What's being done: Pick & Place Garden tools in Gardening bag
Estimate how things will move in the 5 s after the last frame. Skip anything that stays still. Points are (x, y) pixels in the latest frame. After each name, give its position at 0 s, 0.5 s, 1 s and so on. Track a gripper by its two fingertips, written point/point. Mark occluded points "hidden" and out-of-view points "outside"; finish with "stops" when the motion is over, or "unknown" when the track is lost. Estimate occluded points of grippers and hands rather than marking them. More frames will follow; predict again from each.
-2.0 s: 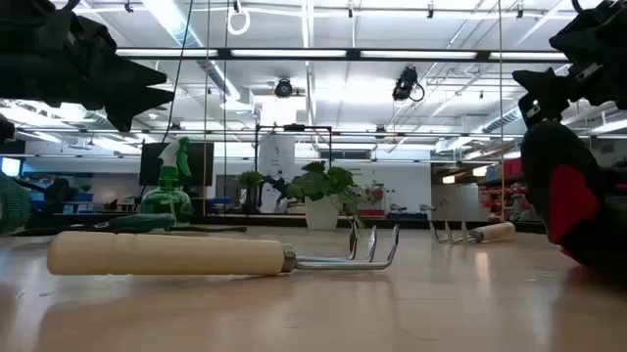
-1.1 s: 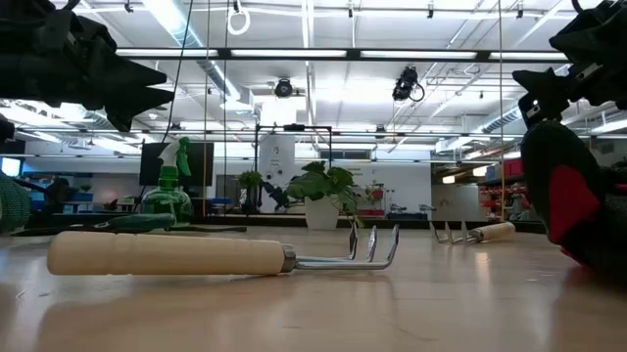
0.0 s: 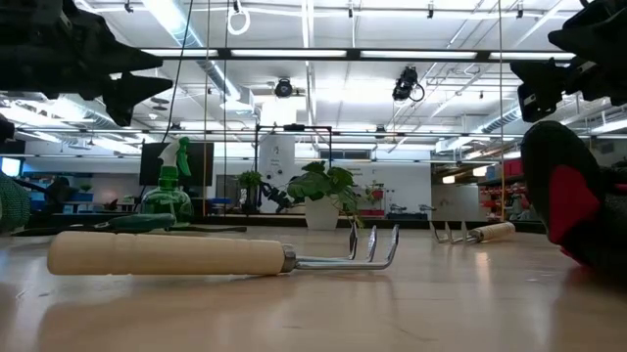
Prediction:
robot's left gripper: (172, 83)/(163, 62) (170, 86)/(164, 64) (99, 94)/(101, 68) (10, 103)/(10, 81) outside outside outside outside outside outside outside
robot's right gripper: (548, 42)/(513, 68) (548, 34)/(513, 61) (542, 19)/(510, 52) stops

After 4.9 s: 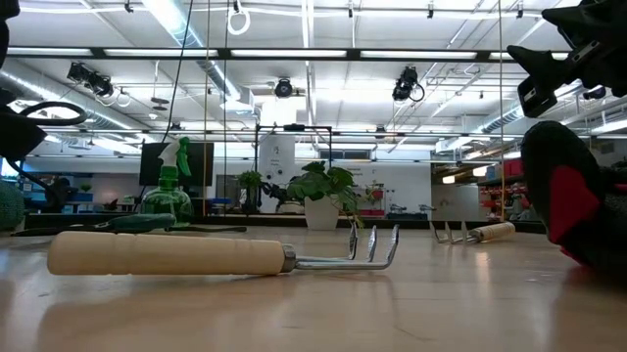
beige and green canvas gardening bag: (2, 205) (2, 192) (25, 171) (66, 152) (141, 142) (217, 148) (279, 159) (312, 164) (325, 164) stops
robot's left gripper: outside outside outside (80, 64)/(80, 64) (164, 68)/(164, 68) (218, 70)/(218, 69) (275, 94)/(275, 94) (303, 91)/(304, 91) (318, 94)/(318, 93) stops
robot's right gripper: (541, 19)/(509, 51) (541, 19)/(509, 51) (540, 20)/(508, 52) (536, 23)/(506, 55) (536, 23)/(506, 54) (536, 24)/(506, 54) (536, 21)/(506, 51) (519, 32)/(496, 59) (509, 41)/(490, 68) (498, 6)/(479, 33) (439, 6)/(430, 29)

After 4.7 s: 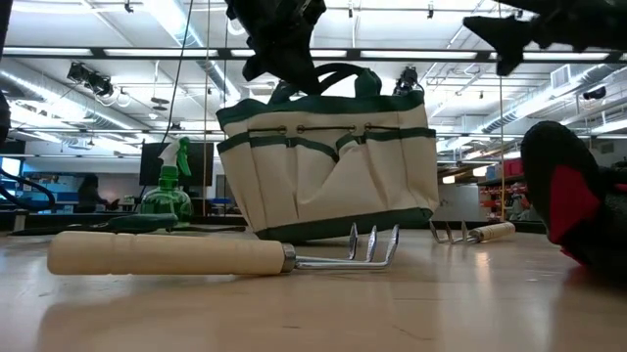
robot's left gripper: (318, 94)/(318, 93) (318, 93)/(318, 92) (321, 90)/(321, 90) (323, 89)/(323, 89) (323, 89)/(324, 88) (324, 88)/(325, 87) stops
robot's right gripper: outside/(461, 22) (422, 9)/(415, 31) (397, 31)/(394, 46) (390, 55)/(387, 66) (383, 58)/(380, 69) (376, 65)/(373, 76) (366, 75)/(364, 83) (364, 88)/(364, 89) stops

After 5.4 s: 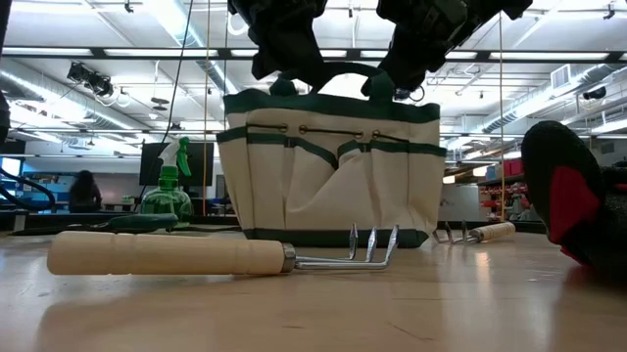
beige and green canvas gardening bag: (331, 169) (331, 169) (331, 169) (331, 169) (330, 168) (331, 166) (334, 164) (338, 164) (344, 164) stops
robot's left gripper: (322, 83)/(326, 76) (319, 64)/(322, 56) (317, 56)/(319, 52) (310, 63)/(311, 59) (310, 59)/(310, 59) (309, 50)/(309, 50) (310, 42)/(310, 42) (311, 36)/(311, 36) (316, 24)/(316, 24) (317, 29)/(317, 28) (317, 30)/(317, 27)
robot's right gripper: (366, 93)/(366, 93) (367, 94)/(367, 94) (367, 94)/(367, 94) (367, 94)/(367, 94) (366, 96)/(366, 96) (366, 104)/(366, 104) (367, 113)/(367, 113) (368, 119)/(368, 119) stops

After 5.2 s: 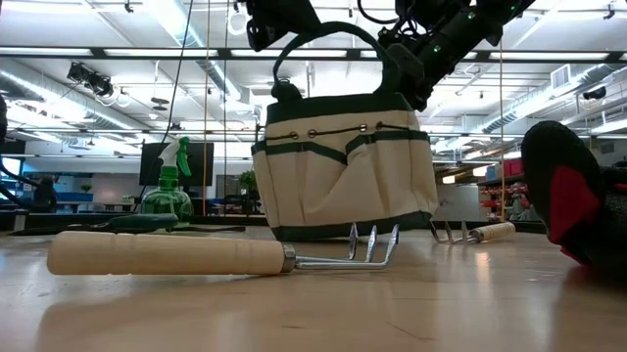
robot's left gripper: (317, 31)/(317, 27) (320, 56)/(323, 44) (318, 90)/(323, 83) (335, 129)/(339, 124) (333, 154)/(337, 151) (341, 171)/(343, 165) (341, 155)/(339, 143) (338, 158)/(338, 148) (332, 162)/(332, 154) (332, 136)/(333, 129) (327, 139)/(329, 133)

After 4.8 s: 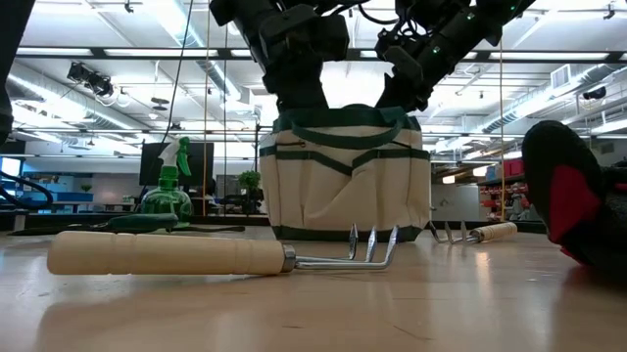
robot's left gripper: (329, 135)/(330, 128) (324, 142)/(327, 140) (312, 151)/(315, 152) (307, 147)/(312, 150) (311, 148)/(316, 150) (315, 150)/(319, 150) (328, 155)/(329, 155) (329, 175)/(330, 174) (329, 168)/(328, 164) (334, 159)/(334, 158) (333, 139)/(334, 138)
robot's right gripper: (370, 123)/(370, 124) (368, 122)/(369, 123) (365, 117)/(365, 118) (364, 117)/(365, 118) (364, 114)/(364, 114) (366, 105)/(366, 105) (365, 103)/(365, 104) (365, 105)/(366, 105) stops

